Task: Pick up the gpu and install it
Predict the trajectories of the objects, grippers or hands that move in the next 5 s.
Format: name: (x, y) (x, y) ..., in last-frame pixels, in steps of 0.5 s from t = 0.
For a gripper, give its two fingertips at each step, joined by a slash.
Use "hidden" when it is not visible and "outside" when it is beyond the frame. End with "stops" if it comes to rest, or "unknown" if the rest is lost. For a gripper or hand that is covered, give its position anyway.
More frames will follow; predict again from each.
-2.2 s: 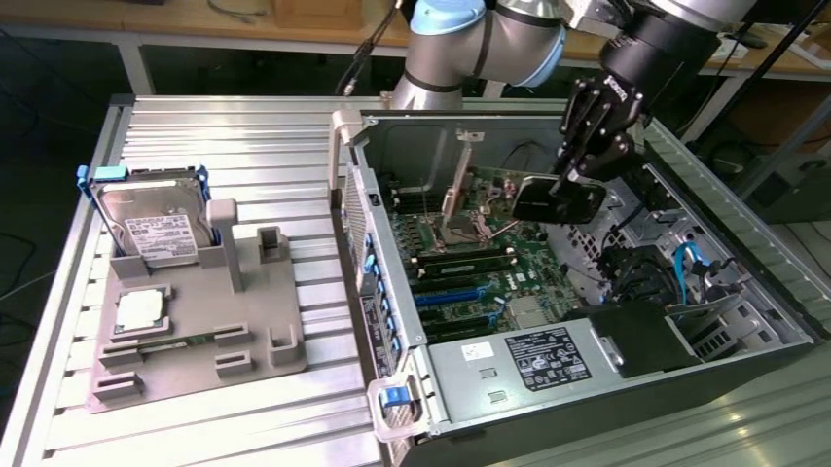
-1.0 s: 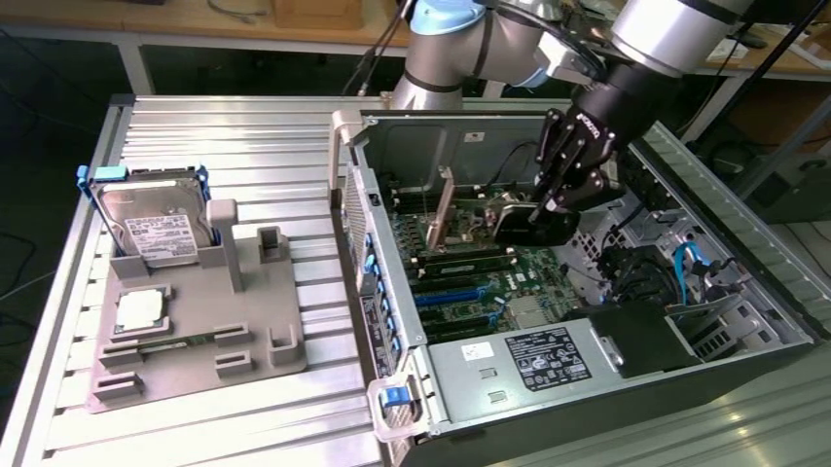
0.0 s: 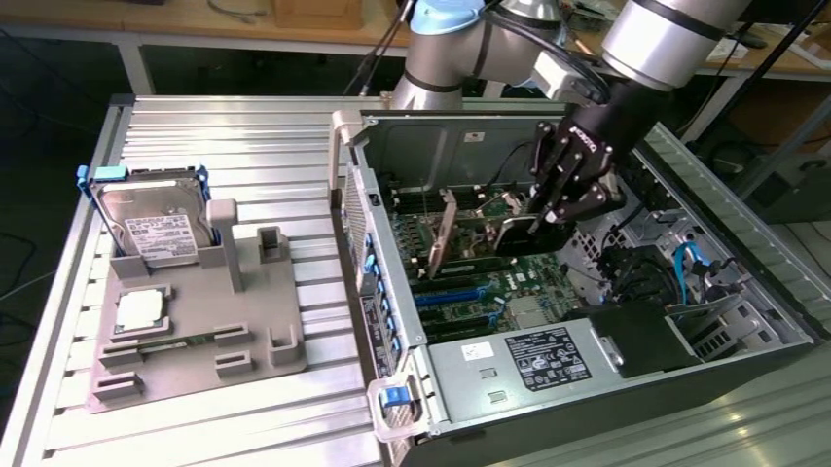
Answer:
graphics card: (504, 235) (497, 240) (489, 245) (480, 249) (475, 253) (472, 258) (468, 262) (464, 265) (461, 268) (458, 271) (454, 272)
gripper: (531, 219)/(538, 229) (523, 224)/(529, 234) (516, 229)/(522, 240) (505, 234)/(511, 245) (500, 239)/(506, 250) (497, 244)/(503, 255) (494, 247)/(500, 258) (491, 250)/(496, 260) (484, 252)/(489, 263) (482, 256)/(487, 267) (478, 258)/(483, 269)

